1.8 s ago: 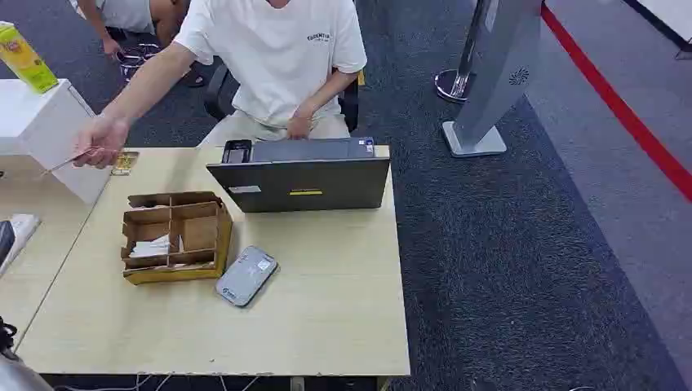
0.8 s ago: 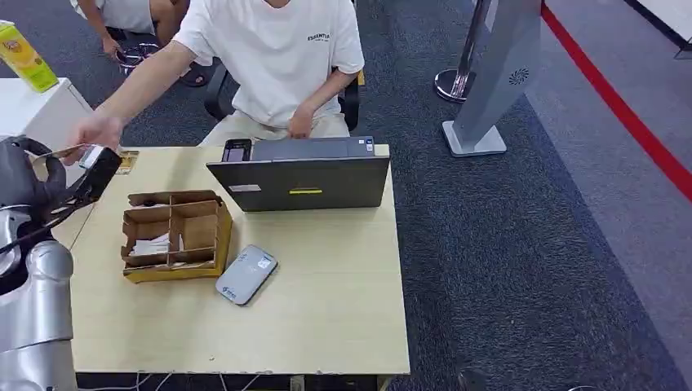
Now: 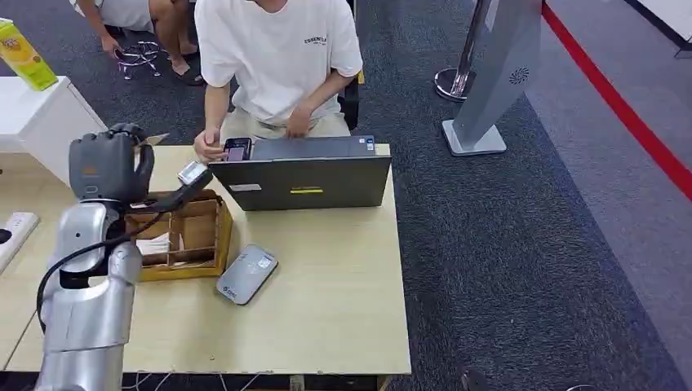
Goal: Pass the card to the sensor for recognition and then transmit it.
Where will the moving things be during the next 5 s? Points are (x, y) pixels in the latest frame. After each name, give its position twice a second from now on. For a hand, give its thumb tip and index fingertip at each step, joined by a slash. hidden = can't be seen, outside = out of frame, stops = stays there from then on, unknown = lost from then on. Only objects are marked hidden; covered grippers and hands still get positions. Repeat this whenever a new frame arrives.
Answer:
gold patterned card: (149, 140) (184, 177) (219, 214) (235, 244) (237, 270) (204, 234) (147, 159) (81, 155) (54, 168) (115, 171) (188, 171)
five-fingered robot hand: (146, 146)/(138, 135) (187, 183)/(183, 171) (229, 221)/(227, 206) (244, 250)/(244, 235) (241, 274)/(243, 259) (203, 241)/(202, 227) (140, 168)/(136, 157) (75, 163)/(67, 152) (42, 174)/(27, 153) (75, 183)/(45, 134) (165, 203)/(131, 131)
human hand on the left: (215, 139)/(223, 154) (216, 138)/(227, 152) (216, 138)/(231, 150) (216, 138)/(230, 150) (215, 139)/(226, 151) (215, 140)/(226, 151) (216, 140)/(228, 150) (121, 153)/(132, 176) (45, 164)/(59, 192) (93, 167)/(105, 184) (190, 172)/(185, 181)

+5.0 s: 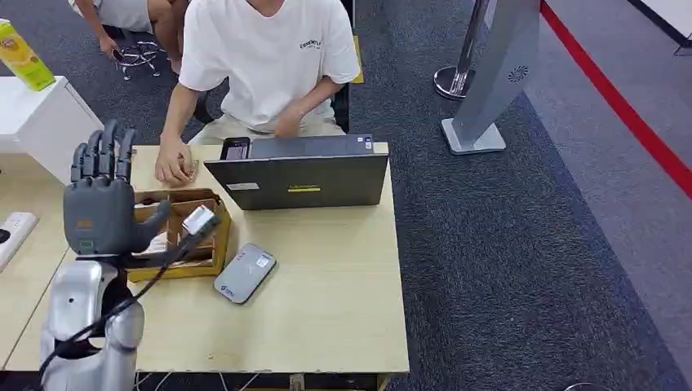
five-fingered robot hand: (165, 203)/(131, 131) (206, 316)/(210, 247) (204, 321)/(208, 253) (199, 306)/(196, 239) (196, 280)/(183, 213) (196, 282)/(184, 217) (189, 281)/(175, 218) (182, 281)/(165, 219) (186, 280)/(173, 219) (189, 270)/(182, 243) (190, 265)/(186, 250)
human hand on the left: (190, 172)/(185, 181) (206, 137)/(216, 149) (208, 141)/(218, 153) (210, 145)/(215, 162) (215, 146)/(209, 171) (220, 147)/(210, 171) (223, 150)/(212, 171) (227, 152)/(213, 171) (217, 143)/(219, 156) (214, 140)/(224, 151) (218, 132)/(228, 141)
human hand on the right: (275, 129)/(279, 139) (277, 130)/(281, 140) (273, 129)/(277, 140) (267, 129)/(270, 139) (261, 129)/(264, 139) stops

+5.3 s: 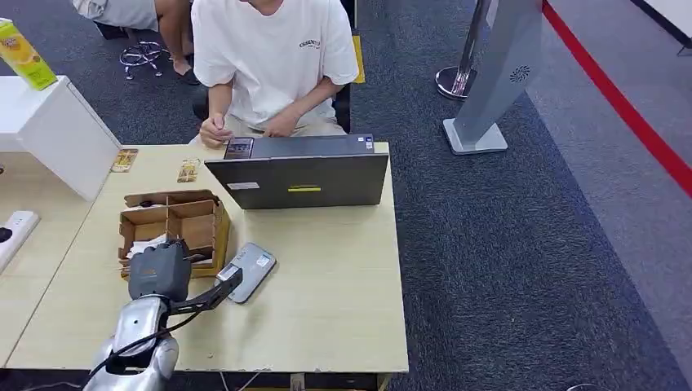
gold patterned card: (190, 258) (193, 243) (197, 221) (195, 167) (132, 121) (94, 132) (133, 157) (163, 160) (159, 169) (174, 245) (185, 257)
five-fingered robot hand: (190, 262)/(187, 252) (192, 247)/(190, 237) (193, 228)/(192, 216) (179, 184)/(176, 171) (122, 132)/(114, 119) (86, 137)/(65, 111) (112, 164)/(49, 95) (151, 187)/(81, 111) outside outside outside
human hand on the left: (221, 126)/(230, 134) (221, 126)/(230, 135) (214, 129)/(227, 138) (181, 140)/(203, 154) (136, 145)/(150, 170) (96, 136)/(108, 162) (125, 153)/(138, 168) (145, 161)/(157, 169) (144, 175)/(149, 186) (186, 228)/(161, 244) (177, 197)/(156, 218)

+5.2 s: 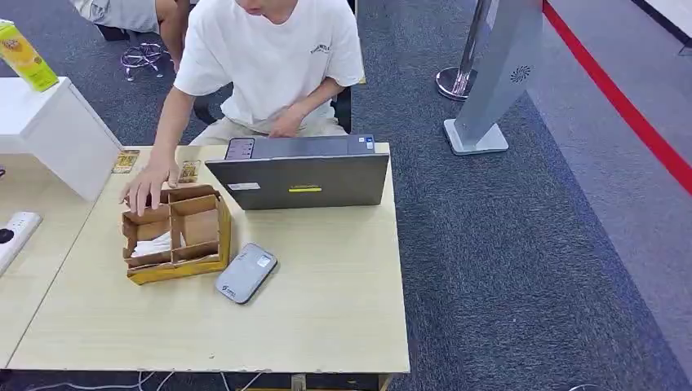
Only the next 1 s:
gold patterned card: (189, 261) (189, 269) (188, 278)
human hand on the left: (173, 185)/(155, 207) (192, 163)/(186, 180) (211, 140)/(217, 152)

